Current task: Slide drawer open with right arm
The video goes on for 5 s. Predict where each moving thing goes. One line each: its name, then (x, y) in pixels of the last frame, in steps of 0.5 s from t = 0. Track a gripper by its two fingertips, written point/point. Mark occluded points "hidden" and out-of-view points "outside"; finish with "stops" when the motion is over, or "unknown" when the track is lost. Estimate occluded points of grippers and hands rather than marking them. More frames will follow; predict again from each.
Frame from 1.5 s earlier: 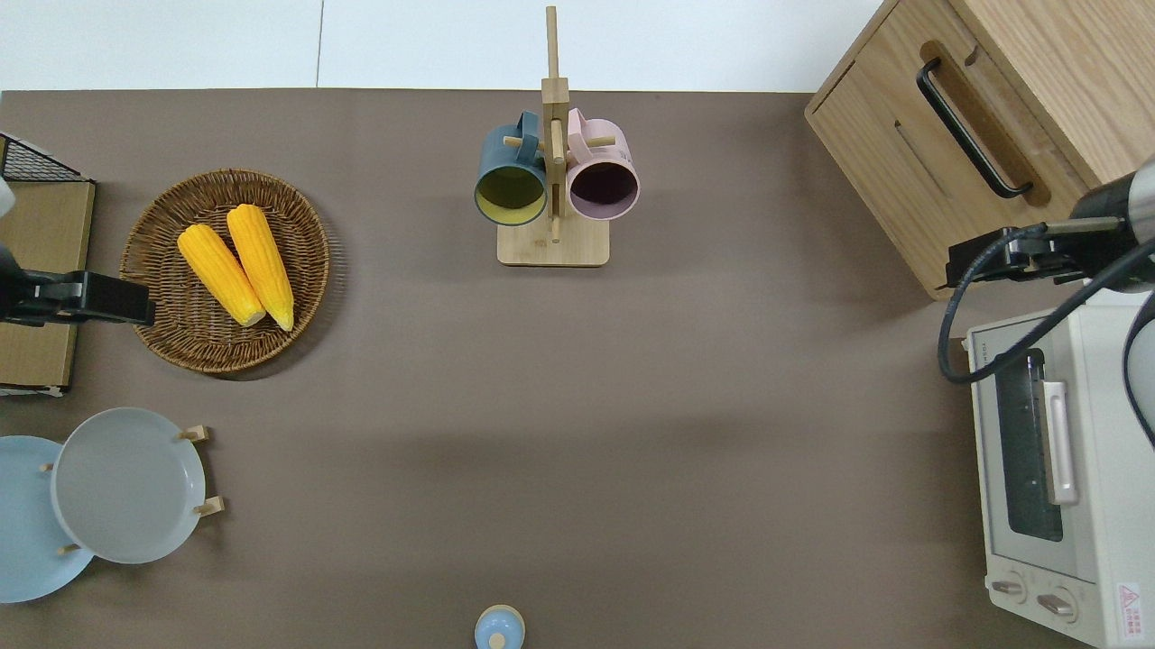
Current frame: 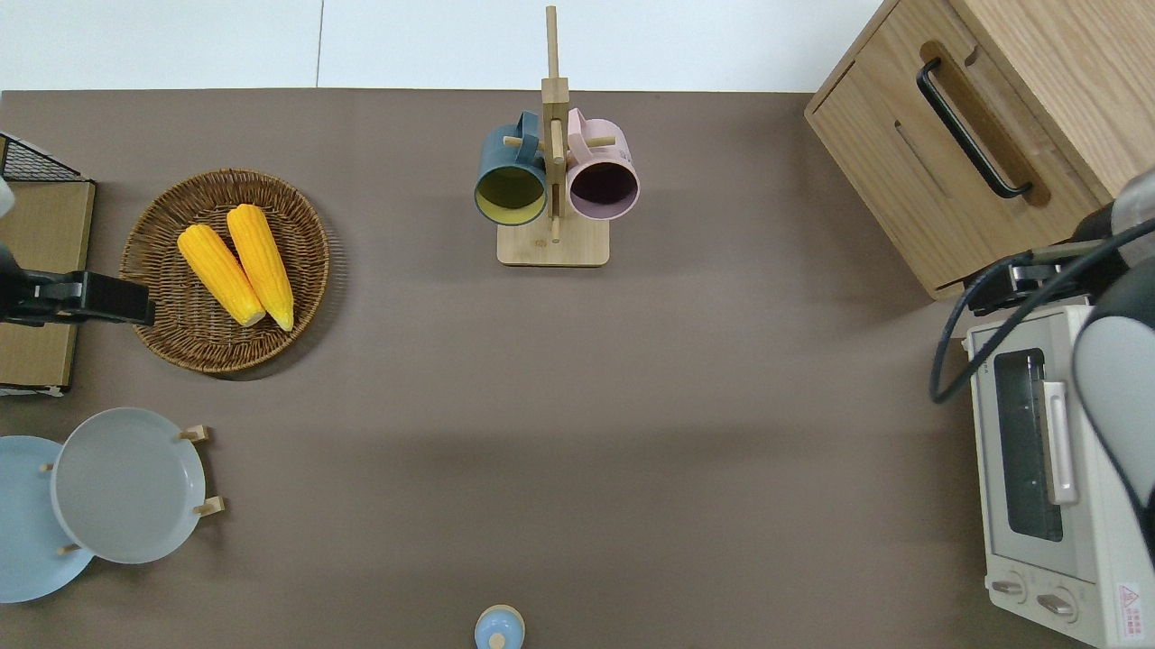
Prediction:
wooden drawer with black handle: (1065, 83) (1065, 83) (1065, 83) (1065, 83) (1065, 83) (1065, 83) (1065, 83) (1065, 83) (1063, 84) (1051, 91) (1026, 105)
small green carton: hidden hidden hidden hidden hidden hidden hidden hidden hidden (1032, 130) (1012, 141)
right gripper: (965, 285)/(967, 305) (1013, 241)/(1011, 259) (1060, 196)/(1055, 213) (1055, 161)/(1047, 176) (1015, 132)/(1006, 144) (985, 108)/(974, 119) (993, 105)/(978, 119) (1001, 102)/(982, 119) (990, 113)/(976, 126) (965, 131)/(958, 139) (935, 148)/(929, 155)

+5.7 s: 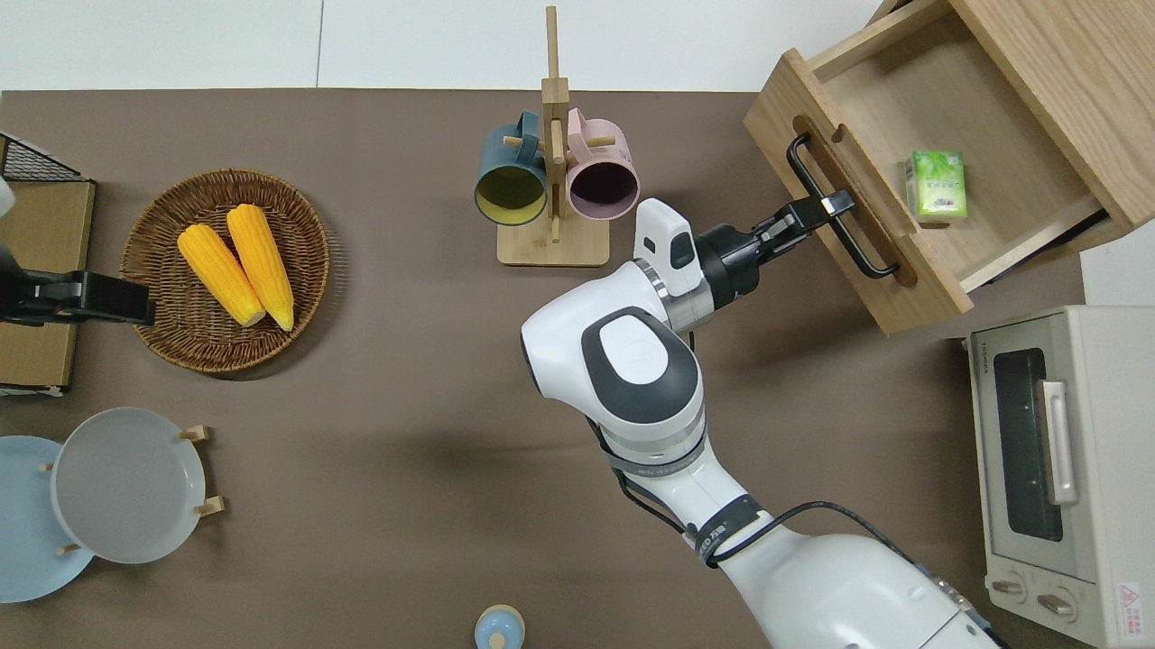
wooden drawer with black handle: (953, 150) (892, 187) stops
small green carton: (937, 186) (874, 226) (867, 230) (866, 231) (866, 231) (866, 231) (866, 231) (866, 231) hidden hidden (866, 231)
right gripper: (850, 200)/(845, 207) (781, 244)/(777, 251) (773, 248)/(770, 256) (770, 251)/(765, 258) (766, 255)/(761, 262) (759, 260)/(752, 268) (763, 253)/(752, 264) (770, 249)/(760, 265) (768, 273)/(768, 292) (811, 278)/(815, 300) (896, 254)/(898, 278)

